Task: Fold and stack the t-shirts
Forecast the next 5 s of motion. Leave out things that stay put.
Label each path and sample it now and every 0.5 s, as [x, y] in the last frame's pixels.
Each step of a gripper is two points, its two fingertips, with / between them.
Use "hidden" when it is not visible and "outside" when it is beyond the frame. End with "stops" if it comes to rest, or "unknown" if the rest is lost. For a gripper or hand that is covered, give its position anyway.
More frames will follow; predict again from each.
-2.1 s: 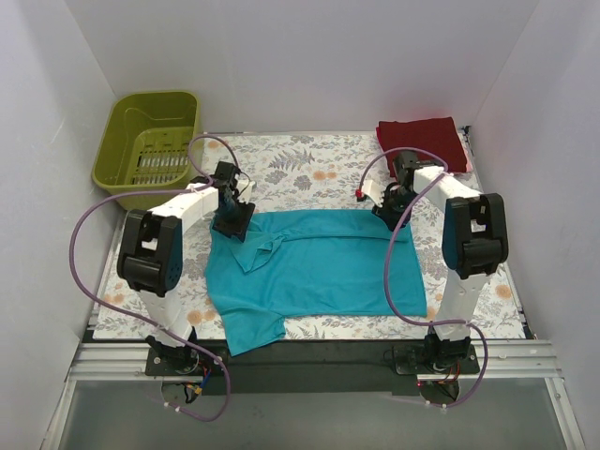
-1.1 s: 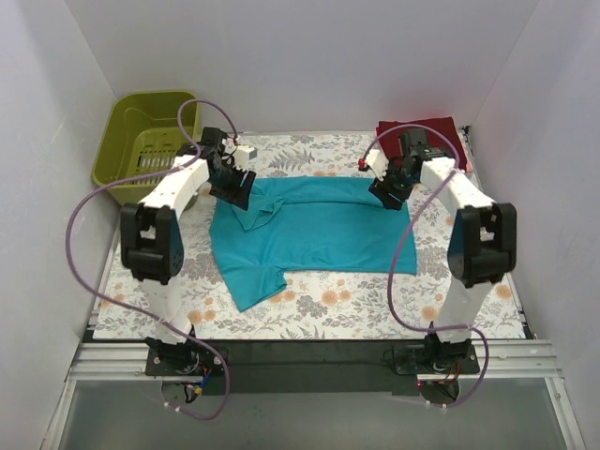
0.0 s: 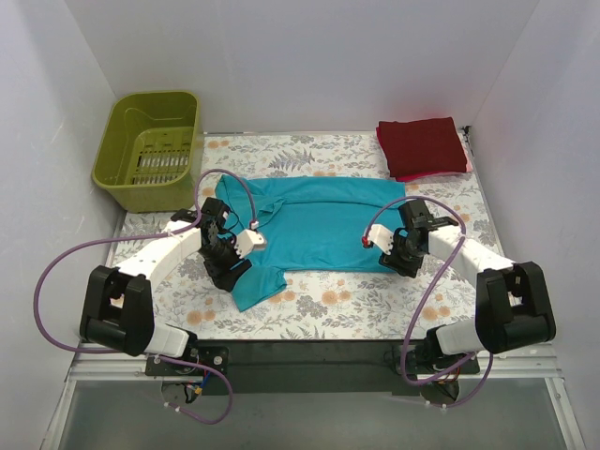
teal t-shirt: [307, 231] [307, 231] [307, 231] [307, 231] [307, 231] [303, 236] [300, 243] [304, 237] [306, 230] stops
robot's left gripper: [225, 276]/[232, 290] [228, 281]/[234, 295] [228, 284]/[229, 286] [226, 285]/[230, 293] [233, 282]/[238, 293] [233, 290]/[233, 292] [231, 298]/[231, 299] [233, 268]/[234, 269] [234, 245]/[234, 246] [234, 232]/[235, 233] [235, 224]/[236, 225]
robot's right gripper: [401, 275]/[405, 262] [405, 271]/[406, 266] [406, 267]/[406, 267] [406, 267]/[406, 267] [405, 267]/[405, 267] [405, 268]/[405, 268] [409, 269]/[409, 269] [409, 254]/[409, 254] [404, 242]/[404, 242] [402, 232]/[402, 232] [401, 231]/[401, 231]

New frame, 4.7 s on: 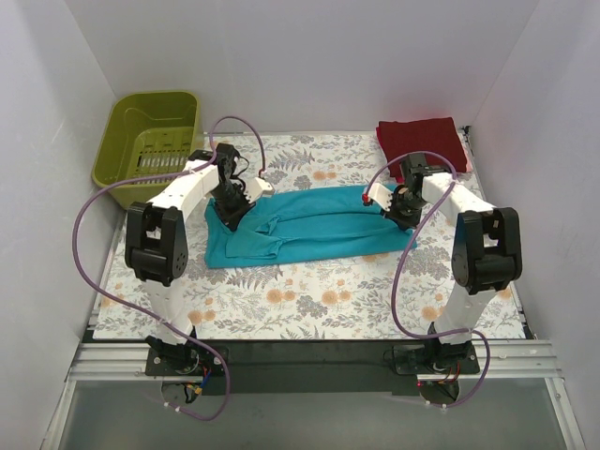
robot's left gripper: [234, 230]/[235, 231] [235, 222]/[236, 223] [235, 222]/[236, 223] [233, 217]/[238, 223] [230, 229]/[241, 236] [228, 247]/[240, 252] [226, 248]/[241, 253] [235, 235]/[236, 235] [242, 207]/[244, 207] [229, 192]/[239, 192] [245, 209]/[259, 213]
robot's right gripper: [402, 229]/[402, 229] [401, 231]/[401, 231] [401, 228]/[401, 228] [399, 228]/[401, 223] [392, 223]/[395, 216] [386, 228]/[389, 222] [387, 229]/[390, 223] [387, 229]/[390, 223] [388, 229]/[391, 223] [389, 232]/[392, 226] [389, 225]/[393, 214]

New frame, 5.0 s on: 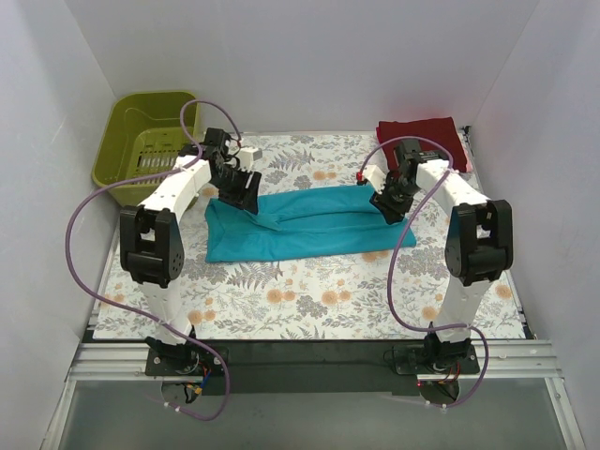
robot's left gripper: [243, 209]/[257, 212] [261, 214]/[273, 223] [267, 212]/[269, 213] [267, 211]/[268, 212] [267, 204]/[268, 205] [265, 206]/[267, 207] [243, 192]/[252, 195] [256, 206]/[261, 208] [266, 191]/[276, 195] [247, 225]/[255, 228] [244, 241]/[252, 243]
robot's right gripper: [388, 224]/[393, 214] [392, 228]/[396, 217] [394, 224]/[395, 220] [393, 226]/[395, 222] [394, 220]/[394, 220] [394, 212]/[394, 212] [384, 194]/[386, 189] [377, 205]/[379, 202] [377, 210]/[379, 206] [375, 201]/[376, 198] [378, 213]/[378, 212]

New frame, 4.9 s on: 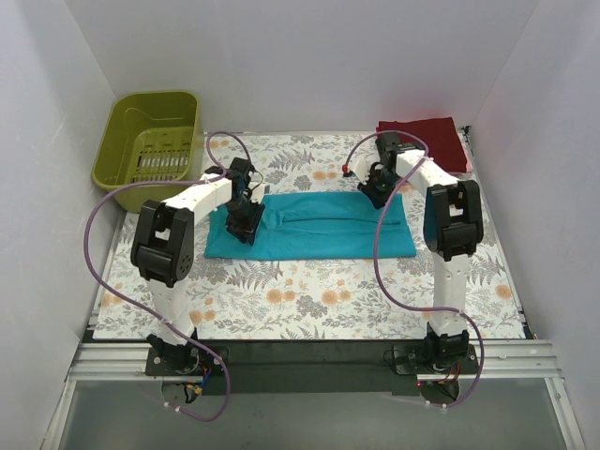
teal t-shirt: [310, 227] [310, 232] [309, 237] [308, 242] [307, 245] [306, 246] [308, 235] [306, 227] [303, 220] stops
robot's left gripper: [245, 242]/[253, 244] [247, 203]/[255, 204] [250, 198]/[261, 200] [248, 198]/[258, 200] [235, 183]/[250, 185] [251, 207]/[261, 209] [268, 193]/[276, 195] [272, 163]/[288, 168] [268, 147]/[285, 152] [248, 230]/[262, 241] [268, 282]/[272, 304]
robot's right gripper: [376, 208]/[377, 207] [374, 241]/[374, 241] [347, 252]/[347, 251] [352, 269]/[352, 269] [351, 276]/[352, 276] [340, 268]/[341, 267] [355, 252]/[355, 252] [351, 243]/[352, 242] [342, 268]/[342, 268] [341, 276]/[342, 268] [343, 301]/[340, 286]

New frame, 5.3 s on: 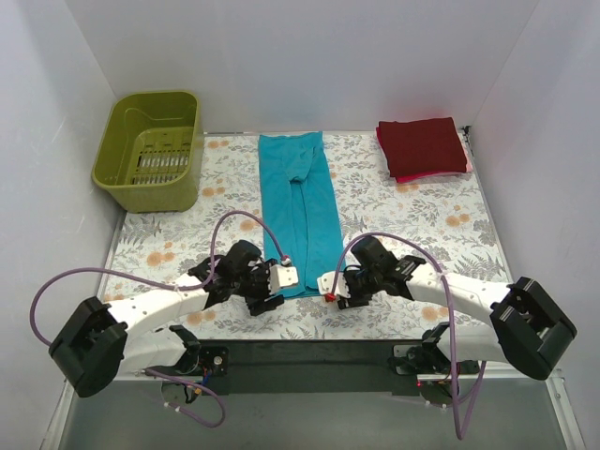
teal t-shirt: [302, 218] [302, 218] [302, 218] [302, 218] [302, 218] [301, 219] [300, 219] [298, 220] [298, 218] [297, 213] [297, 205]
robot's left gripper: [272, 286]/[276, 307] [273, 283]/[277, 303] [273, 286]/[276, 305] [276, 288]/[278, 305] [276, 288]/[278, 305] [278, 288]/[280, 305] [282, 293]/[283, 295] [280, 295]/[281, 297] [277, 295]/[277, 297] [275, 245]/[276, 247] [276, 204]/[277, 205]
robot's right gripper: [342, 303]/[339, 288] [338, 295]/[334, 279] [338, 303]/[333, 287] [335, 299]/[332, 287] [338, 303]/[335, 288] [336, 297]/[334, 285] [333, 286]/[333, 286] [339, 289]/[339, 289] [337, 281]/[337, 281] [329, 239]/[329, 239] [327, 202]/[327, 202]

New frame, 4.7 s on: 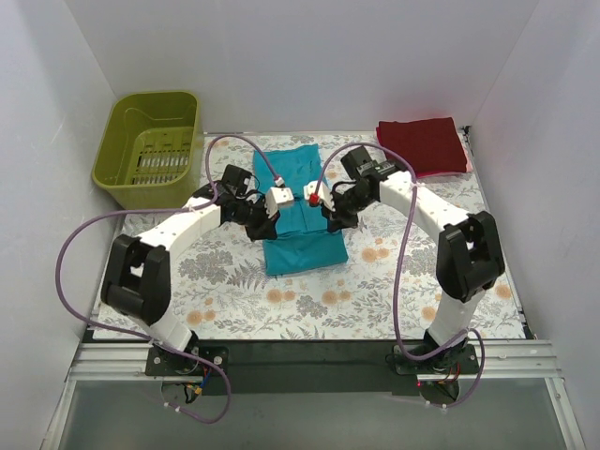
teal t-shirt: [297, 211] [297, 202] [297, 197] [297, 195] [297, 194] [297, 194] [297, 195] [303, 205] [303, 205] [301, 208] [300, 210]
robot's left gripper: [276, 236]/[276, 238] [277, 199]/[277, 200] [274, 202]/[275, 203] [269, 200]/[269, 201] [257, 192]/[266, 202] [269, 188]/[275, 189] [281, 227]/[286, 224] [276, 239]/[281, 236] [288, 251]/[293, 247] [281, 263]/[286, 257] [289, 208]/[293, 205]
robot's right gripper: [328, 231]/[328, 231] [326, 198]/[326, 198] [324, 195]/[324, 195] [322, 189]/[322, 189] [321, 192]/[320, 173] [327, 180]/[328, 175] [323, 225]/[324, 225] [326, 237]/[327, 236] [304, 252]/[306, 252] [322, 268]/[323, 268] [311, 207]/[313, 206]

